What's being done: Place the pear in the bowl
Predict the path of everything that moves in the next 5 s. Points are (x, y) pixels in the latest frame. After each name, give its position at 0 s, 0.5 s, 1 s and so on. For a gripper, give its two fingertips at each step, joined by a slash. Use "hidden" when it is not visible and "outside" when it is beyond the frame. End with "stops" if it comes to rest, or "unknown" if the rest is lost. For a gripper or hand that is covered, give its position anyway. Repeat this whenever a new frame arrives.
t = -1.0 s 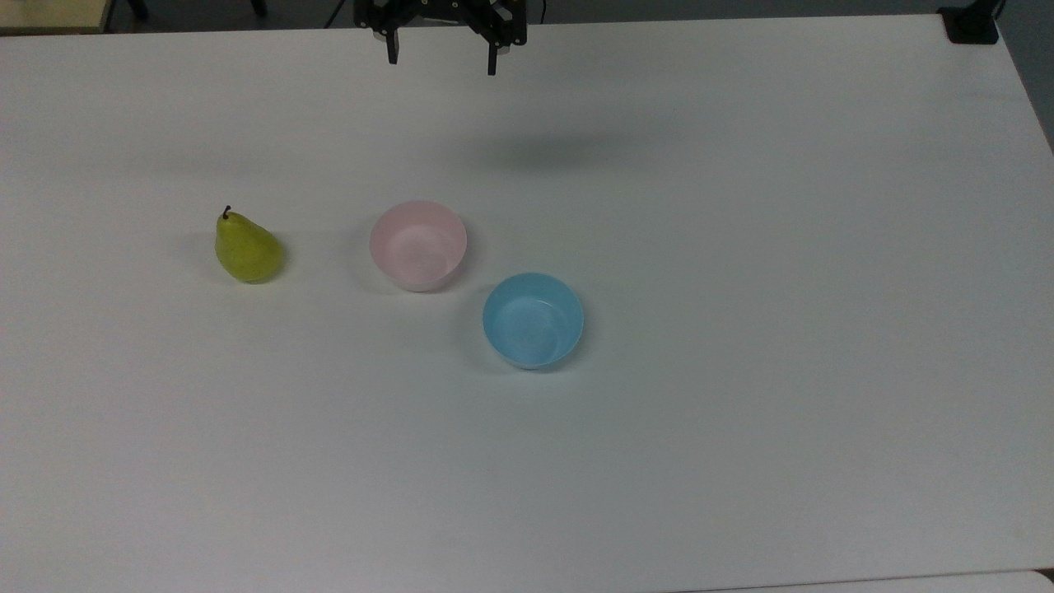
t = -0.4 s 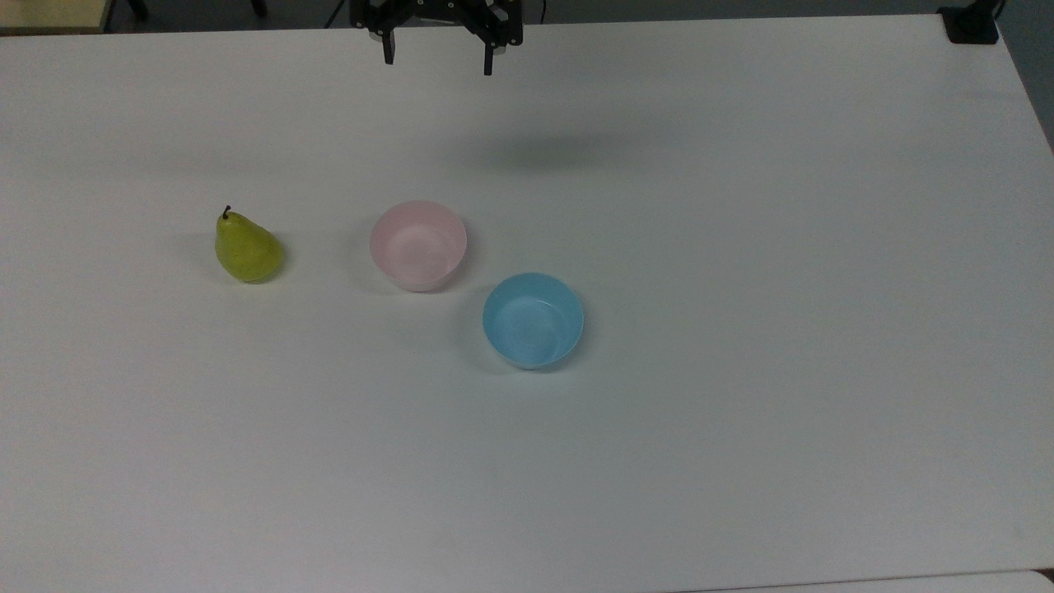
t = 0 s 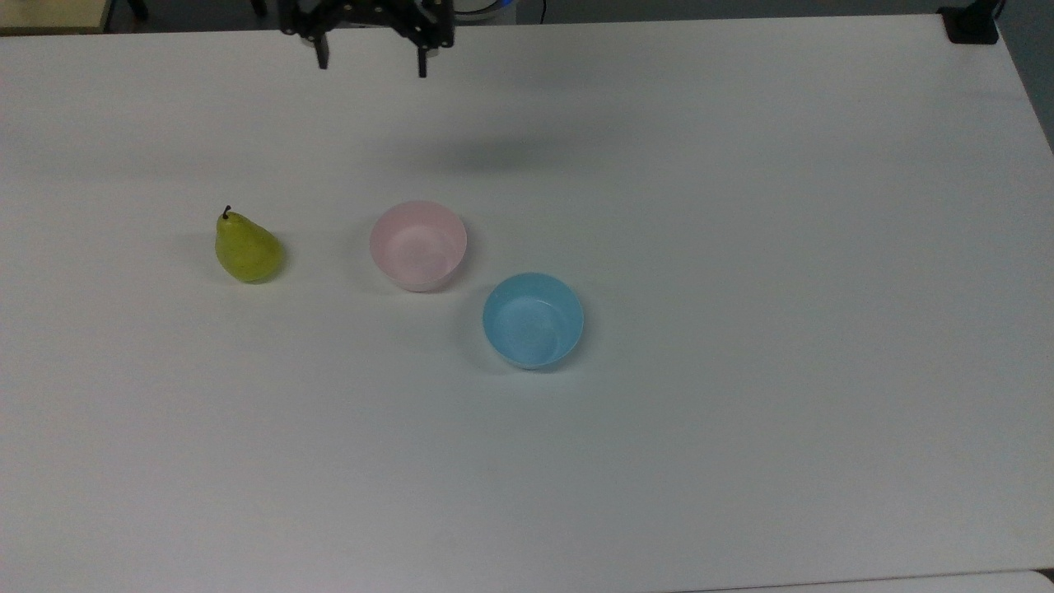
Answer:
green pear: (249, 247) (249, 247) (249, 247) (249, 247) (244, 249) (229, 233) (258, 193) (354, 203) (408, 222) (421, 242) (420, 250)
black robot gripper: (323, 68)/(422, 76) (217, 130)/(311, 138) (185, 188)/(272, 193) (197, 227)/(276, 230) (209, 249)/(273, 250) (193, 236)/(261, 236) (221, 194)/(293, 195) (319, 202)/(389, 207) (375, 219)/(441, 225) (387, 238)/(455, 243) (383, 232)/(461, 236)

